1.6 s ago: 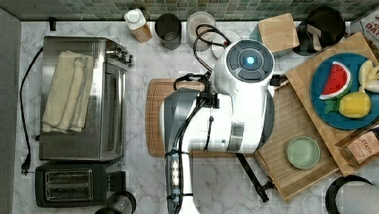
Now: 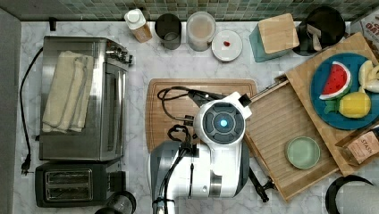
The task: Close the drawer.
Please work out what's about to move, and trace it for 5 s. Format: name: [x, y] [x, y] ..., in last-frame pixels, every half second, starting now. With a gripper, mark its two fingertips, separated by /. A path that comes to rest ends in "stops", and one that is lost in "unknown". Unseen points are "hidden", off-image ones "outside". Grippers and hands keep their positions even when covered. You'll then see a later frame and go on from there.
wooden drawer with black handle: [286, 140] [286, 140] [286, 140] [286, 140] [286, 140] [288, 138] [293, 136] [297, 133] [305, 128] [320, 120] [333, 111]
small green bowl: [303, 153] [303, 153] [303, 153] [303, 153] [303, 153] [305, 151] [309, 148] [314, 146] [316, 144] hidden hidden
gripper: [209, 126]/[203, 125] [210, 130]/[204, 131] [211, 142]/[207, 143] [214, 153]/[210, 156] [230, 166]/[226, 168] [240, 163]/[236, 165] [242, 159]/[238, 161] [247, 156]/[243, 159] [259, 150]/[255, 152] [277, 140]/[273, 143] [291, 131]/[287, 134]

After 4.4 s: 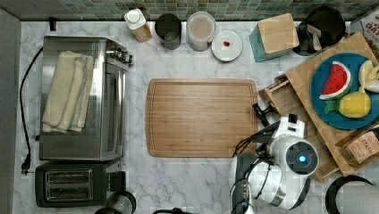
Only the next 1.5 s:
wooden drawer with black handle: [317, 122] [331, 113] [335, 110] [335, 110]
gripper: [274, 142]/[269, 145] [288, 133]/[284, 135] [293, 130]/[289, 133] [293, 130]/[289, 133]

